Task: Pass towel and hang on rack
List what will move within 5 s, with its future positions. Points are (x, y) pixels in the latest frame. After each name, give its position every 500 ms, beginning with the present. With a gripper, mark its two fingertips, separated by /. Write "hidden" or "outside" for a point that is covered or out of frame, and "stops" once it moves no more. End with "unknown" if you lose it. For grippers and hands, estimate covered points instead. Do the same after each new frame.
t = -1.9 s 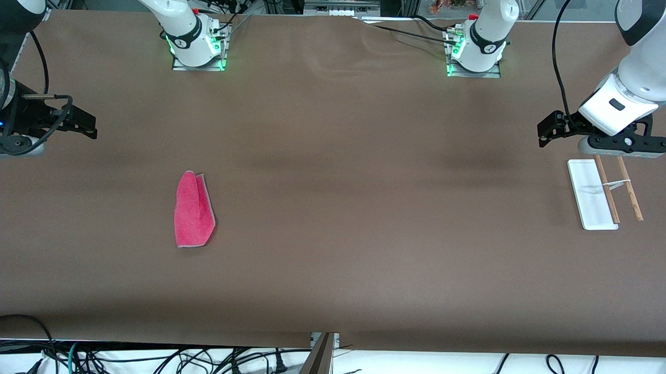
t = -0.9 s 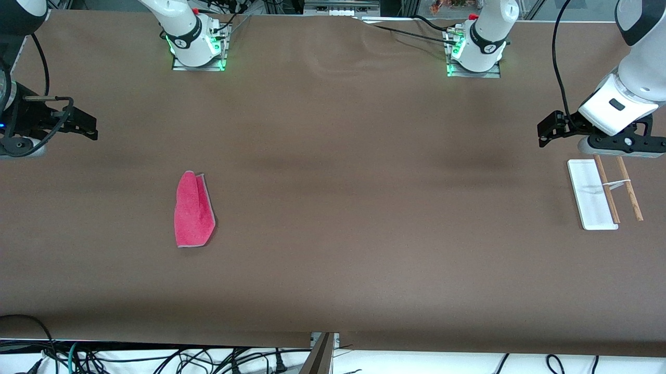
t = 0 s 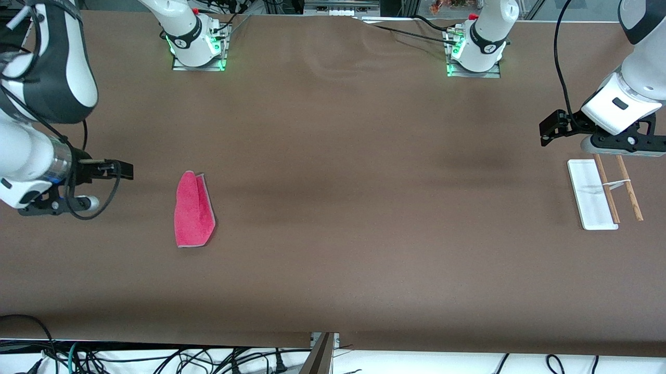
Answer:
pink towel: (194, 212) (194, 212) (194, 212) (193, 212) (192, 213) (190, 214) (208, 211) (229, 208) (292, 200) (328, 195) (343, 191)
robot's left gripper: (544, 143)/(586, 145) (544, 142)/(586, 145) (544, 142)/(586, 145) (543, 143)/(584, 146) (542, 143)/(584, 146) (542, 143)/(584, 146) (530, 140)/(569, 144) (482, 139)/(512, 147) (423, 150)/(437, 166) (392, 169)/(398, 188) (385, 208)/(385, 221)
robot's right gripper: (90, 178)/(128, 175) (137, 209)/(169, 205) (161, 212)/(190, 208) (170, 210)/(198, 206) (177, 208)/(198, 205) (184, 210)/(186, 209) (183, 211)/(185, 211) (224, 201)/(226, 200) (283, 189)/(285, 188) (320, 179)/(322, 178) (336, 175)/(338, 173)

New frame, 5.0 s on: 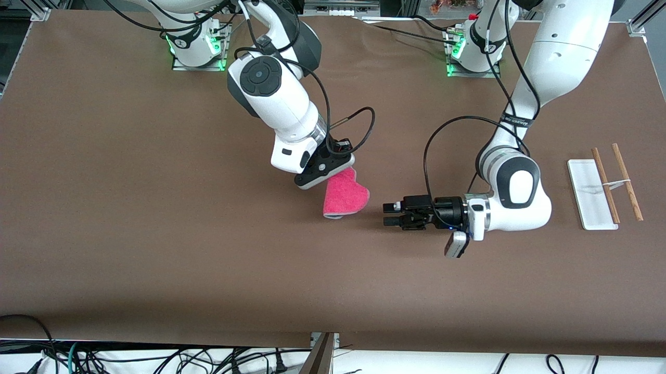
pink towel: (343, 191) (343, 192) (342, 193) (342, 195) (368, 217) (443, 205) (509, 195) (573, 186) (613, 182) (617, 182) (610, 182)
robot's left gripper: (384, 208)/(384, 220) (363, 198)/(363, 208) (355, 197)/(355, 200) (358, 200)/(358, 200) (366, 194)/(366, 194) (461, 187)/(461, 188) (559, 178)/(559, 179) (622, 172)/(623, 172) outside outside outside
robot's right gripper: (336, 175)/(338, 174) (335, 175)/(337, 174) (335, 175)/(337, 174) (331, 178)/(337, 175) (304, 192)/(334, 179) (231, 208)/(265, 200) (142, 201)/(179, 193) (84, 174)/(126, 170) (38, 149)/(84, 148) (41, 142)/(87, 140) (43, 142)/(89, 140)

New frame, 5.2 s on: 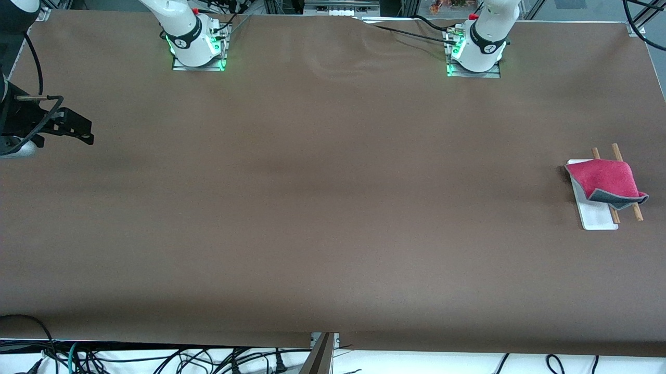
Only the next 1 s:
robot's left gripper: outside (652, 187)/outside (577, 159)/(619, 166)

